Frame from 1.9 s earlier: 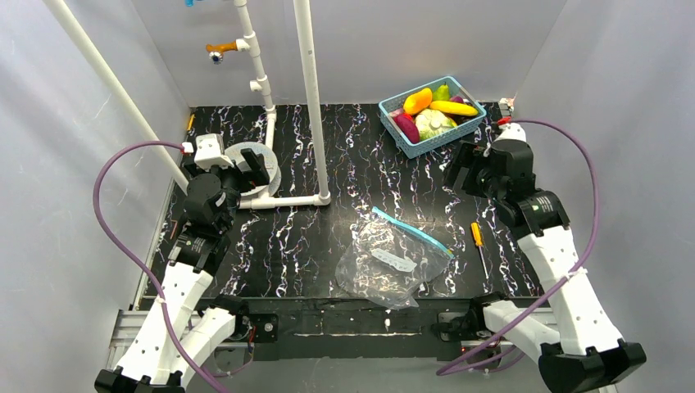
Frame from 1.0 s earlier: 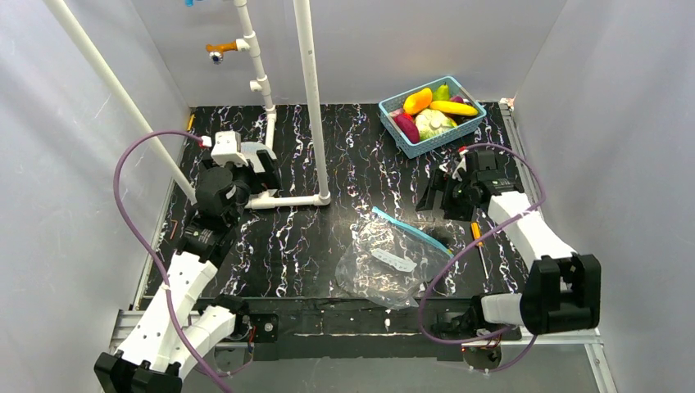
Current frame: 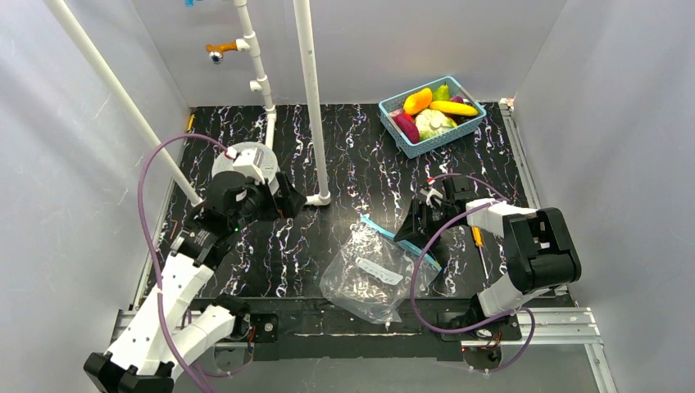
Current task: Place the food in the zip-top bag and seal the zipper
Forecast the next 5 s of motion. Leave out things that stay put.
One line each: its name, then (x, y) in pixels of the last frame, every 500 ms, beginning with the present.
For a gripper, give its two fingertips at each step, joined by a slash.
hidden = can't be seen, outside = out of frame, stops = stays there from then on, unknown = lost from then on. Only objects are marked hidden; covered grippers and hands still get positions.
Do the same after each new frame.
clear zip-top bag with blue zipper: (378, 270) (373, 274) (369, 278) (367, 279) (369, 265) (347, 254) (333, 253) (327, 259) (318, 264) (307, 271) (306, 271)
robot's left gripper: (276, 197)/(304, 198) (317, 266)/(340, 268) (331, 269)/(354, 275) (330, 263)/(354, 267) (319, 257)/(345, 262) (320, 238)/(347, 235) (318, 226)/(343, 220) (327, 222)/(347, 219) (326, 228)/(326, 228) (316, 234)/(316, 234) (317, 236)/(317, 236)
robot's right gripper: (394, 239)/(407, 246) (391, 236)/(402, 241) (390, 240)/(397, 244) (383, 244)/(387, 247) (382, 228)/(382, 228) (364, 222)/(364, 222) (348, 230)/(348, 230) (341, 232)/(341, 232) (339, 242)/(352, 234) (360, 230)/(380, 221) (334, 248)/(347, 241)

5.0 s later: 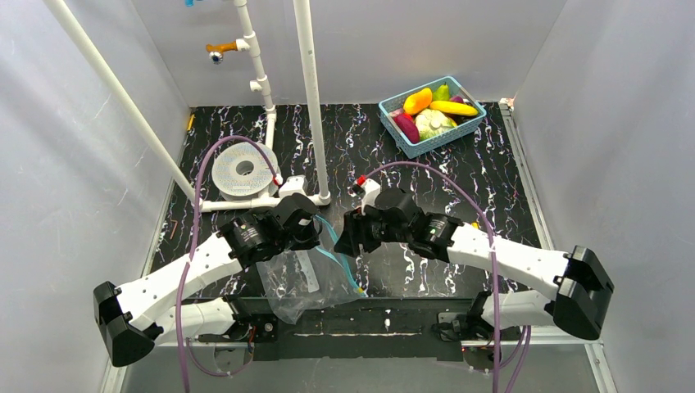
clear zip-top bag with blue zipper: (306, 271) (305, 269) (305, 266) (302, 259) (295, 265) (291, 264) (288, 263) (287, 259) stops
robot's left gripper: (317, 235)/(317, 235) (317, 238)/(320, 238) (318, 248)/(324, 248) (305, 241)/(305, 241) (297, 247)/(297, 247) (309, 240)/(309, 240) (305, 241)/(305, 241) (302, 236)/(302, 236) stops
robot's right gripper: (334, 248)/(348, 240) (329, 251)/(329, 251) (331, 241)/(331, 241) (350, 238)/(350, 238) (336, 241)/(343, 238) (391, 169)/(420, 170) (394, 137)/(422, 135) (394, 115)/(417, 112) (401, 121)/(410, 120) (410, 107)/(415, 107) (405, 140)/(411, 140)

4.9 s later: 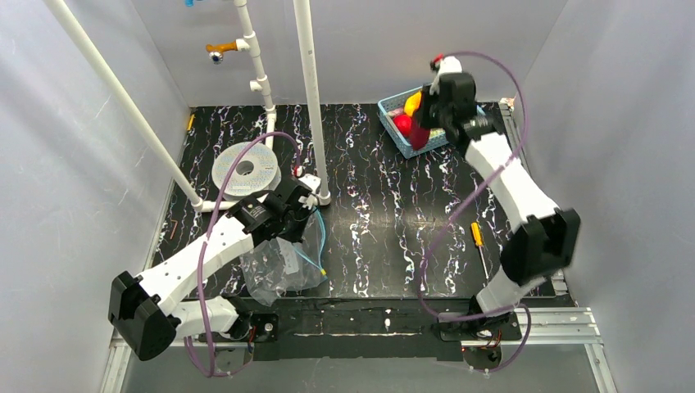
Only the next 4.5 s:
clear zip-top bag with blue zipper: (282, 257) (286, 250) (290, 244) (293, 238) (295, 233) (290, 232) (289, 235) (288, 238) (286, 242) (287, 245)
purple-red sweet potato: (419, 130) (382, 164) (346, 197) (315, 229) (318, 240) (290, 240) (292, 242) (294, 244) (286, 252) (281, 254)
robot's left gripper: (299, 232)/(299, 232) (298, 224)/(298, 224) (300, 224)/(300, 224) (297, 221)/(297, 221) (295, 220)/(295, 220) (294, 219)/(294, 219) (294, 219)/(294, 219) (295, 220)/(295, 220) (279, 202)/(279, 202) (291, 232)/(291, 232)
robot's right gripper: (417, 115)/(422, 115) (352, 214)/(356, 212) (320, 202)/(323, 198) (316, 214)/(319, 211) (315, 228)/(319, 226) (309, 229)/(327, 220) (326, 219)/(346, 208) (312, 241)/(327, 232) (300, 218)/(300, 218) (306, 254)/(315, 249)

